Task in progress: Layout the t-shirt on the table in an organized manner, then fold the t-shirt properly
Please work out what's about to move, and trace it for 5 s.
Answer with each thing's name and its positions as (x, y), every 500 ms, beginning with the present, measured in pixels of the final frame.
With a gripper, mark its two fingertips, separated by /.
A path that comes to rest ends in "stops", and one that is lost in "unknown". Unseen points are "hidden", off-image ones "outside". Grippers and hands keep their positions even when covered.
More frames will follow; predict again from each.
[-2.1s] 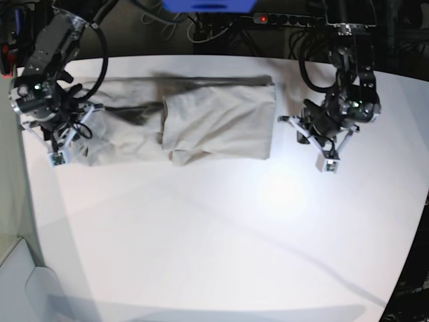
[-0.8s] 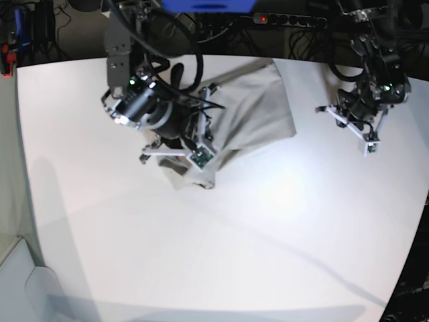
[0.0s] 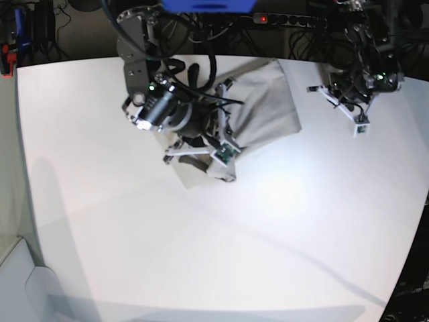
robot's left gripper: (329, 99)/(329, 99) (292, 109)/(292, 109) (287, 114)/(287, 114) (288, 114)/(288, 114) (288, 114)/(288, 114) (293, 110)/(293, 109) (317, 97)/(316, 97) (354, 92)/(354, 92) (330, 103)/(330, 103) (322, 110)/(306, 107) (296, 104)/(273, 106)
robot's right gripper: (228, 134)/(225, 137) (235, 131)/(232, 135) (264, 133)/(262, 137) (279, 124)/(277, 127) (286, 121)/(283, 126) (294, 115)/(281, 141) (273, 121)/(255, 145) (276, 79)/(261, 100) (263, 88)/(247, 112) (252, 80)/(237, 104) (243, 87)/(227, 110)

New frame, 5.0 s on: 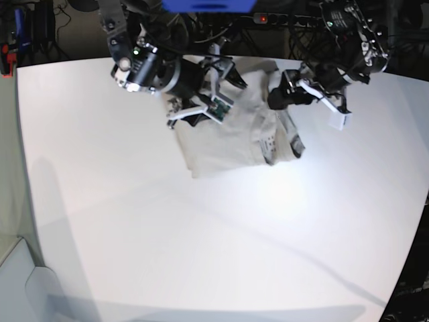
light grey t-shirt: (232, 118) (232, 118) (232, 118) (221, 120) (208, 121) (208, 122) (214, 123) (207, 129) (178, 129) (176, 135) (175, 140)
robot's left gripper: (296, 104)/(273, 106) (295, 115)/(276, 117) (290, 119)/(272, 124) (274, 129)/(253, 131) (255, 131)/(235, 128) (251, 127)/(245, 126) (260, 141)/(256, 138) (236, 167)/(233, 162) (190, 172)/(189, 167) (179, 177)/(179, 172) (174, 189)/(175, 174)
robot's right gripper: (243, 87)/(227, 110) (237, 87)/(222, 111) (237, 90)/(222, 113) (237, 90)/(222, 113) (233, 93)/(217, 116) (207, 109)/(188, 129) (188, 110)/(168, 128) (161, 113)/(140, 128) (138, 112)/(116, 124) stops

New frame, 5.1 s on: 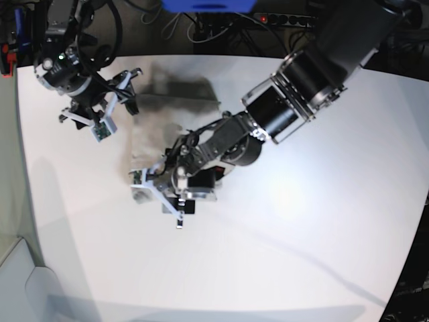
robot's left gripper: (174, 194)/(176, 170) (177, 237)/(173, 211) (325, 230)/(305, 214) (400, 158)/(379, 146) (416, 137)/(396, 127) (395, 110)/(385, 105) (359, 82)/(359, 82) (305, 55)/(305, 55) (283, 25)/(283, 25) outside outside
robot's right gripper: (136, 113)/(114, 125) (136, 117)/(114, 128) (167, 139)/(149, 150) (206, 125)/(205, 126) (203, 104)/(203, 105) (171, 99)/(170, 100) (114, 71)/(113, 72) (88, 35)/(87, 35) (101, 11)/(101, 11) (133, 6)/(133, 6) (134, 7)/(134, 7)

